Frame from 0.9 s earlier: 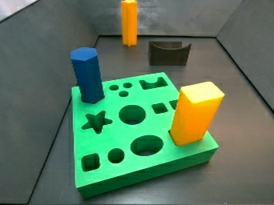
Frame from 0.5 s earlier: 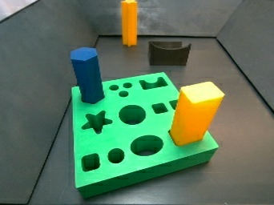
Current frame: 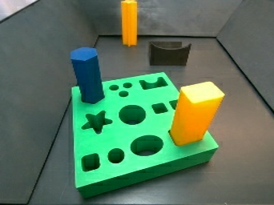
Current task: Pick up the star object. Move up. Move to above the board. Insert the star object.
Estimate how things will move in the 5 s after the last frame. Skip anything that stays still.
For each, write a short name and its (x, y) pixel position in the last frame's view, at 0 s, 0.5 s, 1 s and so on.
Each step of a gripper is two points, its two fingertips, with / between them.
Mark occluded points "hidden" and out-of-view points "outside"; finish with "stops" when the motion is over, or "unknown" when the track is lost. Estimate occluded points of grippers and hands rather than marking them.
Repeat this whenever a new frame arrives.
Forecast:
orange star peg: (129, 23) (129, 23) (130, 23) (131, 22) (131, 19) (131, 15) (130, 10) (127, 4) hidden (120, 0) (120, 2)
gripper: outside outside (142, 9)/(119, 10) (136, 10)/(126, 11) (136, 10)/(126, 11) (136, 6)/(126, 7) outside outside outside outside outside

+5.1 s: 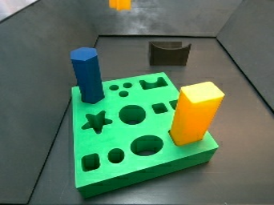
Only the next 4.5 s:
orange star peg: (120, 3) (123, 6) (114, 11) (106, 16) (97, 22) (90, 29) (84, 39) (78, 60) (82, 79) (86, 89)
gripper: outside outside outside outside outside outside (94, 10)/(71, 4) (90, 44)/(74, 35) (94, 69)/(81, 57) (102, 81)/(89, 69)

